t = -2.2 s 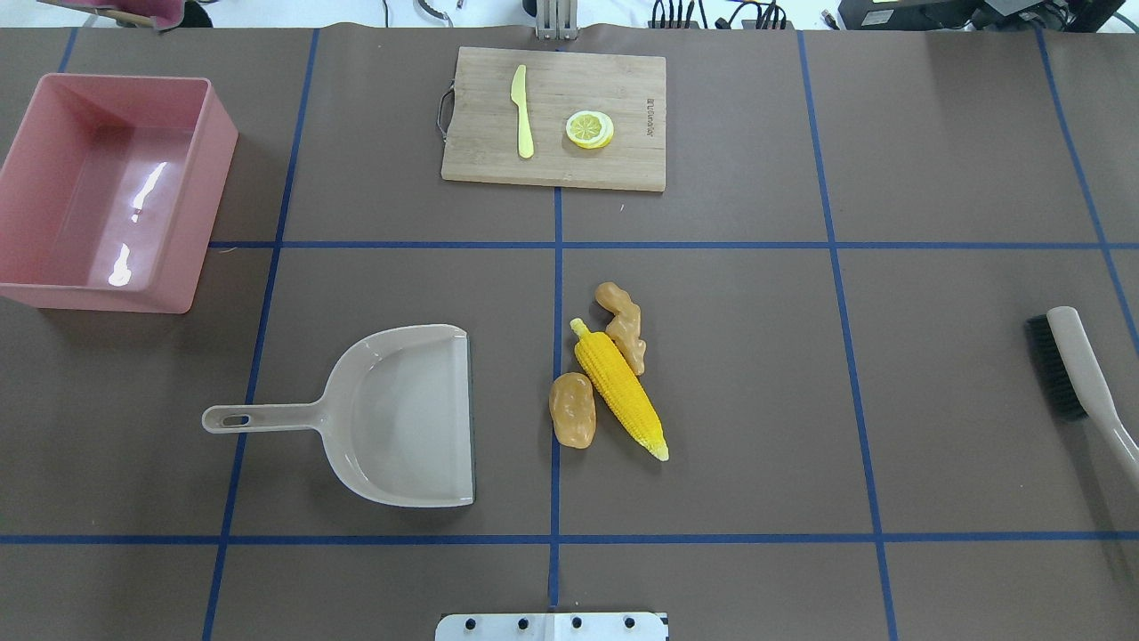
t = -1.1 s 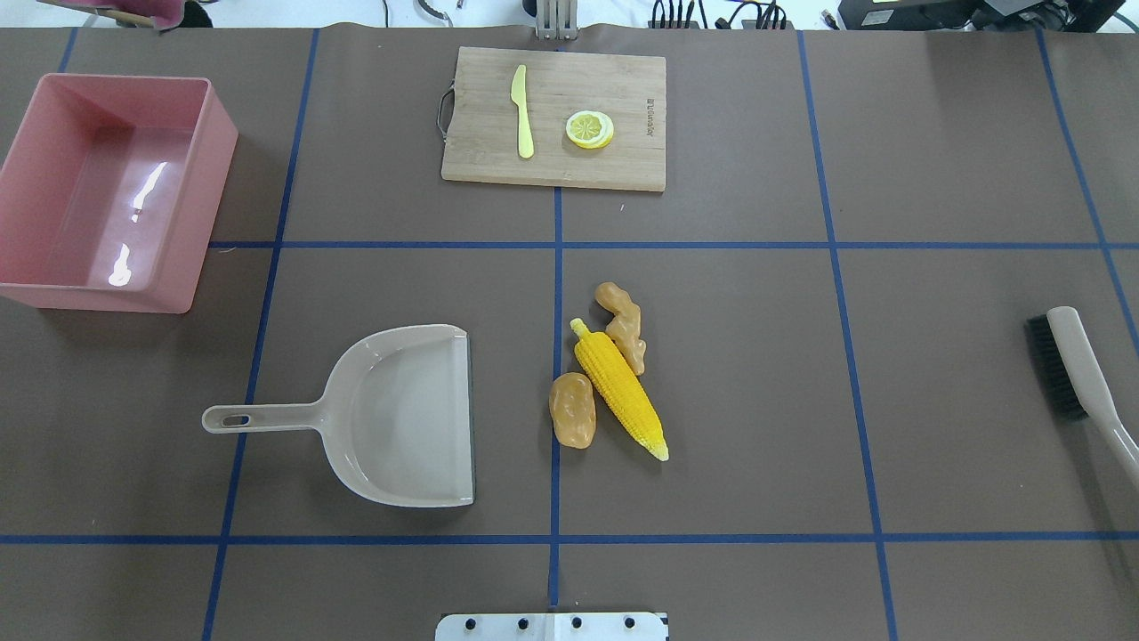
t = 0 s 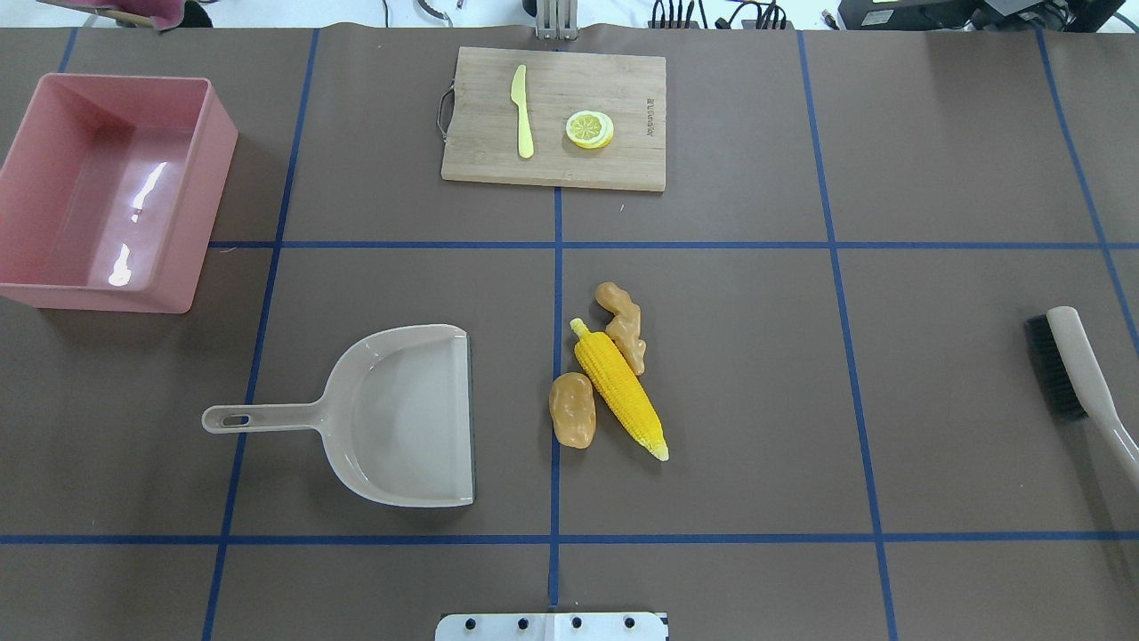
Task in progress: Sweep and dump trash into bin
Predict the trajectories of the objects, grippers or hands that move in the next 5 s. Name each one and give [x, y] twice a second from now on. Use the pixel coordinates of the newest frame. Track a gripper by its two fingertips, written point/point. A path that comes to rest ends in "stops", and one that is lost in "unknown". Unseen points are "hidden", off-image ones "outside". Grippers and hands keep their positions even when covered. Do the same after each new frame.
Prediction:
hand brush with black bristles: [1080, 383] [1080, 383] [1080, 383] [1080, 383] [1078, 383] [1077, 372] [1079, 354] [1090, 301] [1090, 278] [1088, 257] [1032, 238]
robot's left gripper: outside outside outside outside outside/[26, 201] [128, 219]/[161, 279] [239, 276]/[257, 345] [272, 348]/[278, 424] [255, 376]/[258, 450] [279, 374]/[281, 445] [290, 373]/[294, 441]
robot's right gripper: outside outside outside [1114, 479]/outside [1103, 489]/outside [1100, 483]/[1119, 483] [1090, 458]/[1108, 458] [1092, 404]/[1110, 404] [1088, 381]/[1105, 381] [1083, 357]/[1098, 359] [1021, 333]/[1034, 335]

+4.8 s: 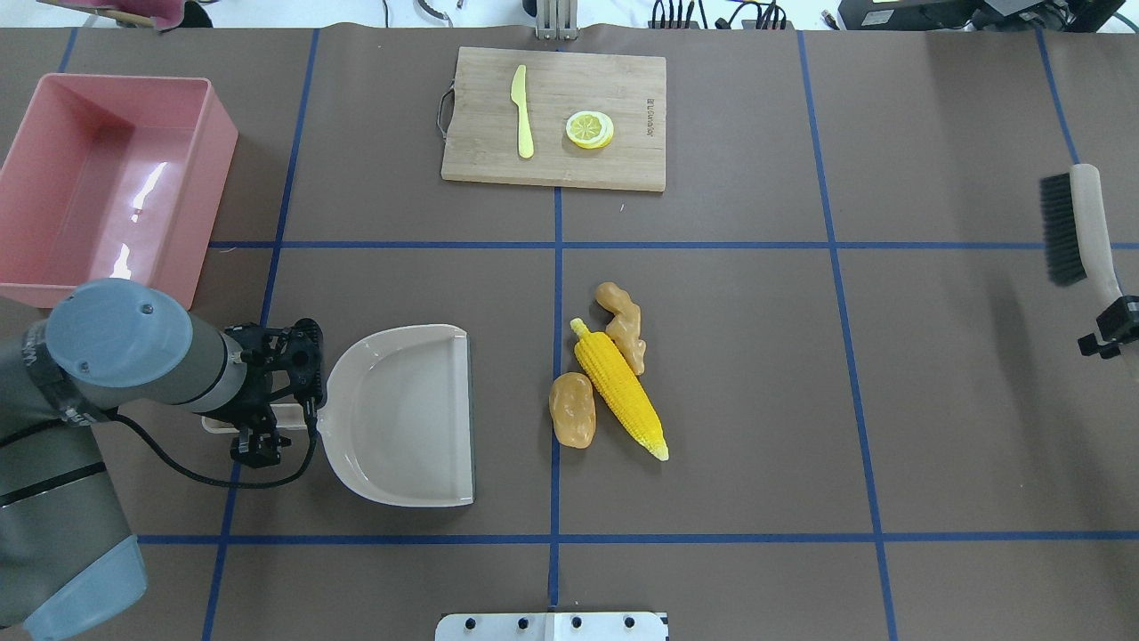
beige dustpan: [388, 417] [388, 417] [388, 417] [390, 413] [406, 401] [451, 385] [479, 387] [487, 396] [494, 397] stops
hand brush with black bristles: [1087, 246] [971, 229] [830, 268] [760, 328] [763, 375] [748, 378] [715, 371] [706, 399] [672, 407] [633, 413] [598, 416]
yellow corn cob: [619, 388] [619, 388] [619, 388] [619, 388] [619, 388] [619, 388] [619, 388] [619, 388] [608, 392] [591, 397] [578, 398]
brown potato: [573, 410] [573, 410] [573, 410] [573, 410] [573, 410] [574, 410] [580, 410] [590, 416] [581, 425] [541, 439] [506, 451]
robot's left gripper: [288, 372]/[291, 441] [288, 375]/[291, 442] [289, 389]/[291, 447] [286, 430]/[286, 431] [301, 420]/[301, 421] [360, 400]/[360, 400] [383, 407]/[383, 408] [390, 417]/[390, 418] [396, 418]/[396, 418] stops
robot's right gripper: [1054, 340]/[1069, 342] [970, 328]/[984, 331] [824, 366]/[840, 370] [737, 439]/[752, 438] [778, 477]/[790, 473] [752, 477]/[764, 474] [711, 472]/[725, 471] [707, 497]/[721, 496] [682, 508]/[696, 506] [626, 522]/[640, 520] [583, 530]/[598, 527]

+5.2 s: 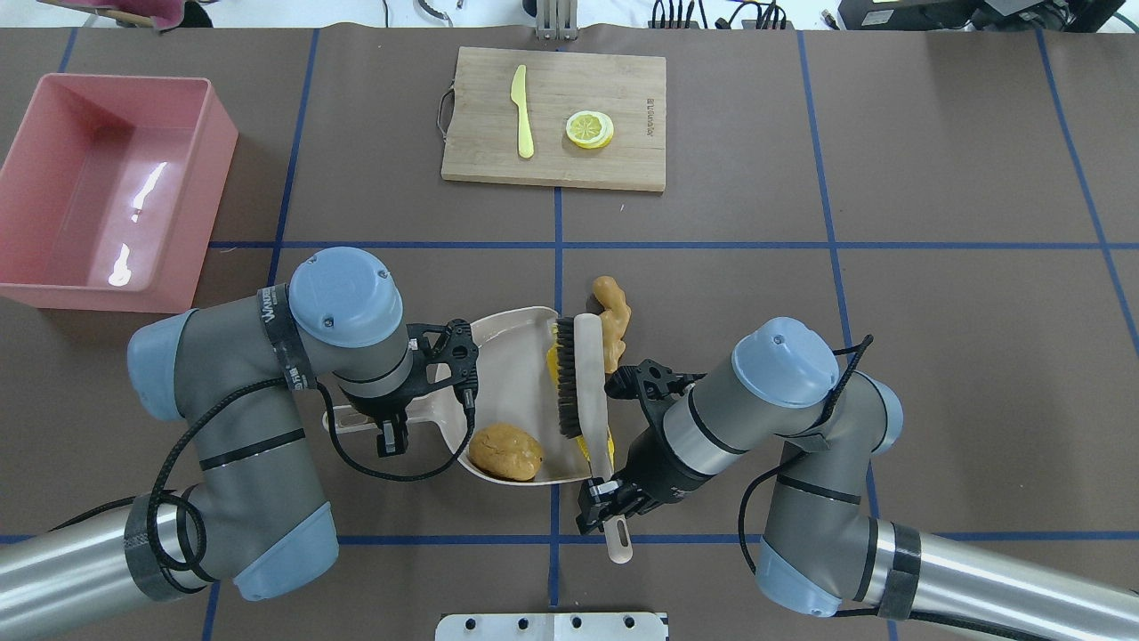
hand brush with black bristles: [589, 415] [615, 382] [667, 352] [701, 341] [688, 349] [657, 362] [612, 385] [579, 414] [563, 431] [565, 413] [592, 370]
yellow corn cob: [577, 395] [564, 390] [591, 396] [595, 398] [597, 397] [594, 398] [570, 411] [540, 423] [524, 429] [522, 422] [532, 416]
brown potato: [505, 452] [496, 456] [490, 456] [486, 453] stops
ginger root: [612, 320] [614, 320] [615, 319] [616, 319] [613, 320] [604, 322] [566, 334] [544, 343] [539, 349] stops
robot's left gripper: [400, 424]/[400, 424] [393, 426]/[393, 427] [384, 427]/[384, 427] [378, 423]/[378, 424] [377, 422]/[377, 423] [379, 421]/[379, 421] stops
robot's right gripper: [576, 530]/[592, 527] [600, 499]/[616, 497] [662, 456]/[676, 455] [708, 438]/[721, 436] [689, 435]/[701, 433] [660, 460]/[672, 457] [613, 486]/[627, 484] [567, 530]/[582, 527] [531, 552]/[547, 549] [535, 538]/[551, 535] [561, 495]/[578, 493]

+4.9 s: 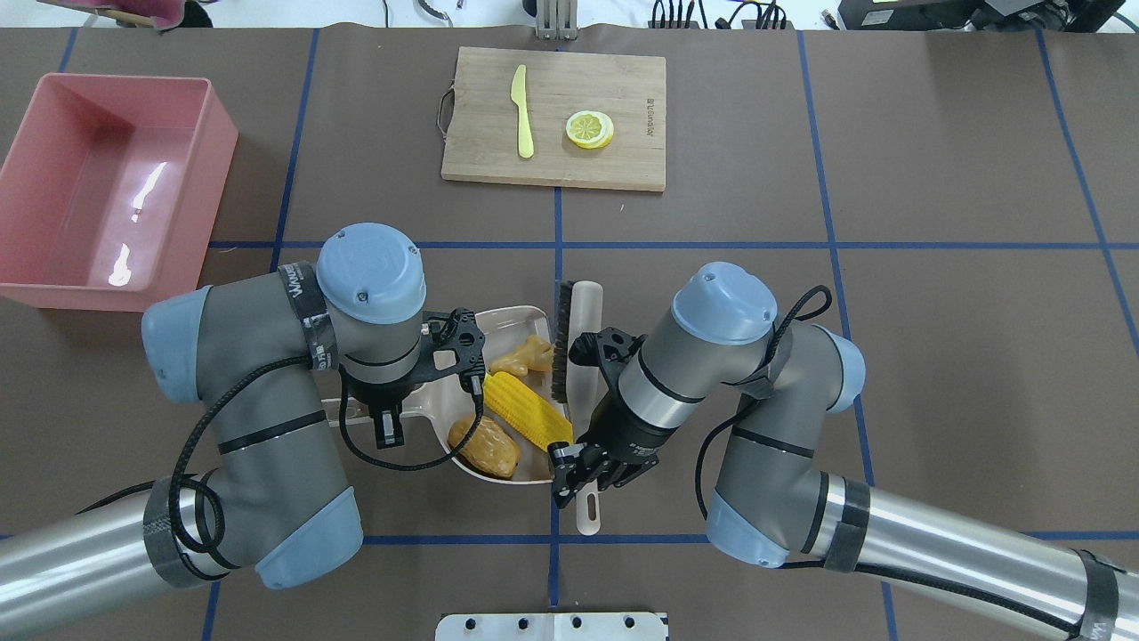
beige dustpan: [484, 395] [484, 395] [482, 395] [482, 395] [482, 395] [481, 392] [477, 385] [478, 382] [490, 370] [509, 335] [527, 283]
hand brush with black bristles: [582, 385] [631, 318] [667, 285] [647, 319] [627, 354] [606, 381] [585, 395] [572, 401] [573, 385] [606, 353] [667, 308]
yellow corn cob: [530, 413] [537, 424] [536, 424] [536, 423] [536, 422] [533, 418] [527, 406] [524, 403] [528, 385] [541, 352] [561, 304]
brown potato: [484, 447] [484, 447] [482, 447] [482, 446] [482, 446] [482, 442] [481, 433] [485, 430] [499, 419] [515, 385] [526, 338]
ginger root: [534, 354] [541, 353] [539, 352] [539, 352] [538, 351] [532, 349] [518, 344] [509, 342] [514, 329] [532, 295] [537, 246]
robot's left gripper: [387, 419]/[387, 420] [387, 419]/[387, 420] [384, 420]/[384, 420] [385, 420]/[385, 420] [385, 420]/[385, 420] [383, 416]/[383, 417] [381, 411]/[381, 411] [385, 408]/[385, 409] [404, 394]/[404, 394] [417, 364]/[417, 365] [428, 327]/[428, 328]
robot's right gripper: [551, 506]/[568, 505] [598, 434]/[615, 434] [646, 400]/[660, 399] [620, 416]/[635, 416] [602, 461]/[618, 461] [601, 498]/[617, 498] [570, 515]/[587, 515] [553, 521]/[571, 521] [554, 501]/[573, 501] [582, 476]/[602, 478] [622, 442]/[643, 446]

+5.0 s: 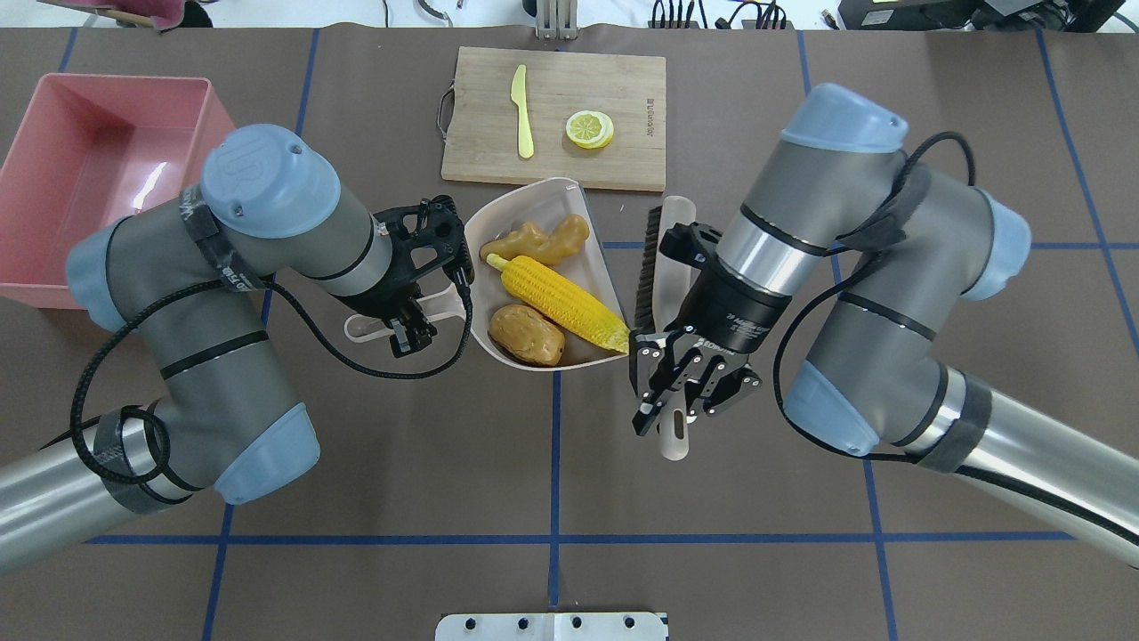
beige dustpan: [529, 280] [524, 248] [409, 169] [283, 86] [169, 28] [102, 79] [35, 130] [1, 167] [2, 189] [3, 212] [4, 214]
hand brush with black bristles: [671, 304] [749, 259] [820, 261] [890, 268] [958, 277] [1016, 294] [1074, 310] [1105, 319] hidden hidden hidden
yellow corn cob: [562, 301] [556, 271] [434, 181] [300, 85] [180, 16] [113, 61] [46, 106] [13, 142] [16, 167] [20, 193] [18, 191]
brown potato: [527, 335] [519, 305] [418, 218] [308, 125] [204, 58] [123, 102] [43, 146] [0, 179] [0, 200] [0, 221] hidden
ginger root: [537, 242] [529, 211] hidden hidden hidden hidden hidden hidden hidden [0, 173] hidden
robot's left gripper: [428, 326]/[428, 326] [423, 301]/[423, 301] [357, 218]/[357, 218] [252, 138]/[252, 138] [81, 140]/[81, 140] outside outside outside outside outside outside
robot's right gripper: [628, 439]/[648, 443] [701, 388]/[721, 394] [785, 350]/[803, 359] [878, 357]/[894, 364] [937, 382]/[954, 385] [1016, 384]/[1033, 384] [1113, 420]/[1131, 417] outside outside outside outside

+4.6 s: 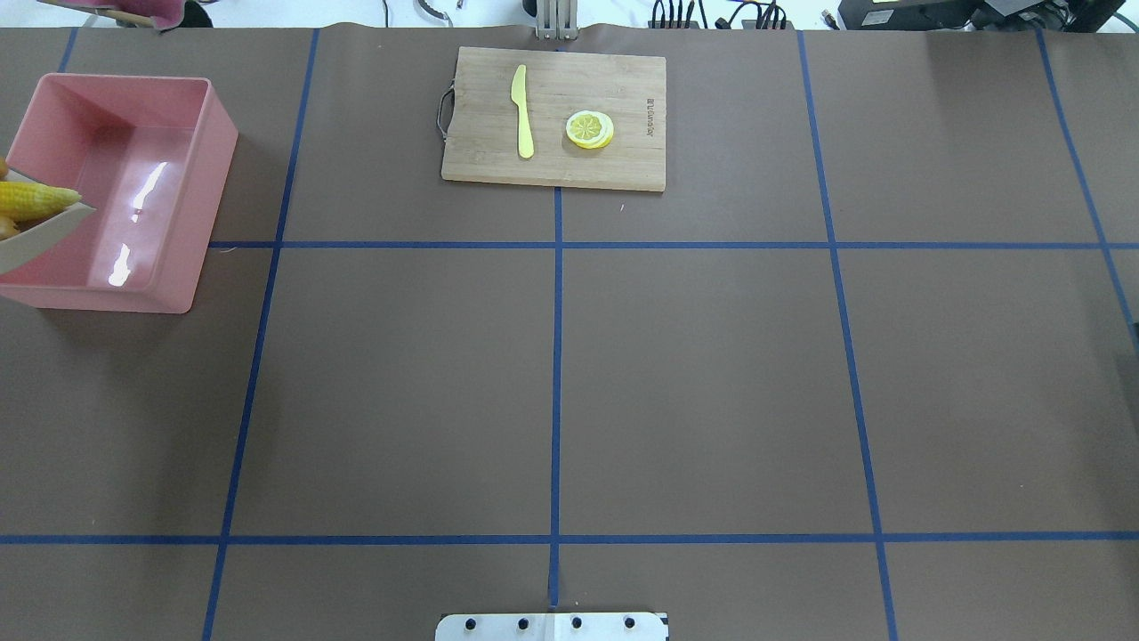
beige dustpan: [4, 217] [4, 212] [4, 207] [14, 204] [27, 201] [16, 198] hidden hidden [85, 97] [235, 195] [363, 323]
yellow corn cob: [21, 199] [16, 189] [12, 178] [54, 177] [106, 178] [120, 183] [120, 183] [119, 184] [119, 185] [119, 185] hidden
brown potato: [0, 226] hidden hidden hidden [94, 267] stops
ginger root: [0, 173] hidden hidden hidden [167, 137] [167, 139] [167, 139] [167, 139] [167, 139] hidden [167, 139]
robot's left gripper: outside outside outside outside outside outside outside outside outside [176, 252]/[176, 252] [264, 326]/[264, 326]
robot's right gripper: outside outside outside [1137, 468]/outside [1130, 462]/outside [1129, 462]/outside [1129, 462]/outside [1129, 462]/outside [1127, 462]/outside [1118, 457]/outside [1122, 421]/outside

